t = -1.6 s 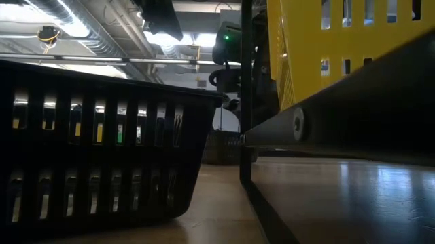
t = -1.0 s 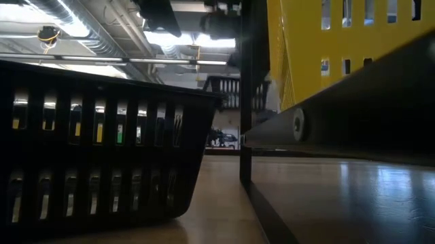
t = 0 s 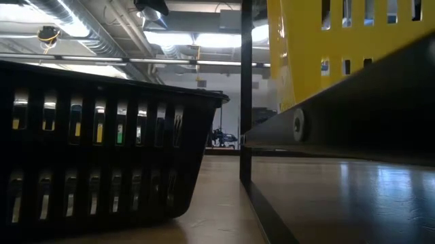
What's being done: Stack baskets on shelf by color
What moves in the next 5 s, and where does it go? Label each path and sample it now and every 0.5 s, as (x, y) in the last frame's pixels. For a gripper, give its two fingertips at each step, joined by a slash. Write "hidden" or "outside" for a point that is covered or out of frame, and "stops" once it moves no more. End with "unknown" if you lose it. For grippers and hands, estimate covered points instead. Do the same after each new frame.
robot's left gripper: (168, 12)/(168, 11) (171, 21)/(172, 20) (170, 25)/(170, 24) (168, 27)/(168, 27) (168, 27)/(168, 27) (169, 26)/(170, 25) (169, 26)/(169, 26) (138, 46)/(139, 45) (121, 44)/(123, 42) (106, 62)/(107, 60) (101, 69)/(102, 66)

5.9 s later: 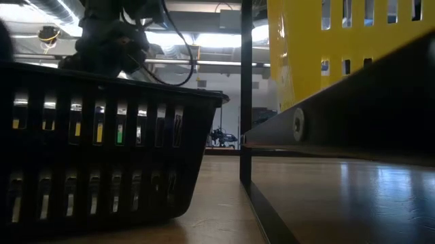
yellow plastic basket: (65, 138) (66, 138) (68, 138) (80, 137) (107, 131) (153, 117) (171, 136) (184, 145) stops
robot's left gripper: (94, 100)/(100, 97) (88, 121)/(93, 120) (91, 137)/(96, 138) (97, 151)/(99, 152) (125, 136)/(125, 136) (181, 117)/(181, 117) (187, 130)/(187, 130) (191, 132)/(190, 132) (190, 105)/(190, 105) (181, 43)/(182, 42) (169, 16)/(170, 14)
robot's right gripper: outside outside outside outside outside outside outside outside outside outside (257, 12)/(262, 15)

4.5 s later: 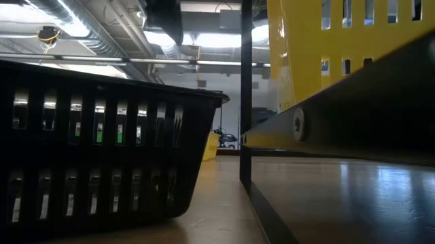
yellow plastic basket: (184, 145) (184, 145) (184, 145) (184, 145) (184, 145) (184, 145) (182, 145) (182, 145) (184, 143) (192, 116) (214, 53)
robot's left gripper: (181, 43)/(182, 42) (169, 16)/(170, 14) (167, 14)/(168, 11) (162, 7)/(163, 5) (157, 1)/outside (157, 0)/outside (157, 1)/outside (157, 0)/outside (157, 0)/outside (155, 2)/(155, 0) (152, 1)/outside
robot's right gripper: outside (257, 12)/(262, 15) (227, 50)/(233, 53) (218, 93)/(224, 94) (207, 117)/(213, 118) (209, 122)/(214, 123) (209, 131)/(215, 132) (213, 146)/(219, 146) (211, 149)/(211, 149) (204, 119)/(204, 119) (238, 59)/(238, 59)

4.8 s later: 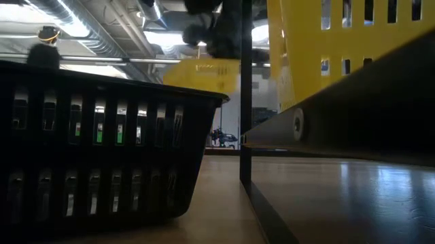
yellow plastic basket: (203, 79) (231, 14) hidden hidden hidden (350, 3) (348, 7) (346, 11) (344, 17) (342, 27) (340, 34)
robot's left gripper: (154, 4)/(154, 2) (154, 0)/outside outside outside outside outside (157, 1)/outside stops
robot's right gripper: (221, 85)/(221, 85) (251, 16)/(251, 16) outside outside outside outside outside outside outside outside outside

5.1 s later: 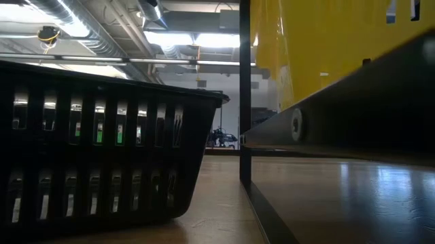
yellow plastic basket: (340, 35) (347, 42) (350, 58) stops
yellow plastic basket: (352, 54) (355, 58) (352, 64) stops
robot's left gripper: (156, 3)/(155, 2) (156, 3)/(155, 2) (156, 3)/(155, 2) (155, 5)/(154, 3) (127, 33)/(130, 31) (125, 53)/(129, 51) (128, 81)/(132, 80) (126, 113)/(131, 113) (132, 124)/(136, 124) (129, 131)/(133, 131) (127, 134)/(131, 135)
robot's right gripper: outside outside outside (348, 0)/(363, 5) (315, 7)/(321, 12) outside outside outside outside outside outside

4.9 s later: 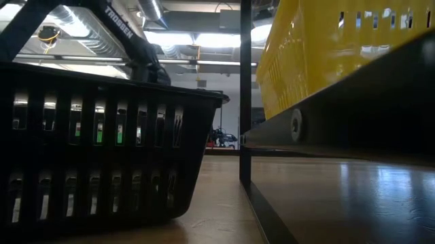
green plastic basket: (103, 138) (107, 138) (115, 133) (125, 127) (142, 121) (156, 120) (163, 123) (190, 137) (199, 144) stops
robot's left gripper: (127, 132)/(131, 133) (134, 141)/(138, 141) (136, 139)/(136, 139) (141, 115)/(141, 115) (160, 108)/(160, 108) (171, 106)/(171, 106) (172, 112)/(172, 112) (178, 136)/(178, 136) (183, 137)/(182, 137) (185, 134)/(181, 134) (189, 107)/(186, 107)

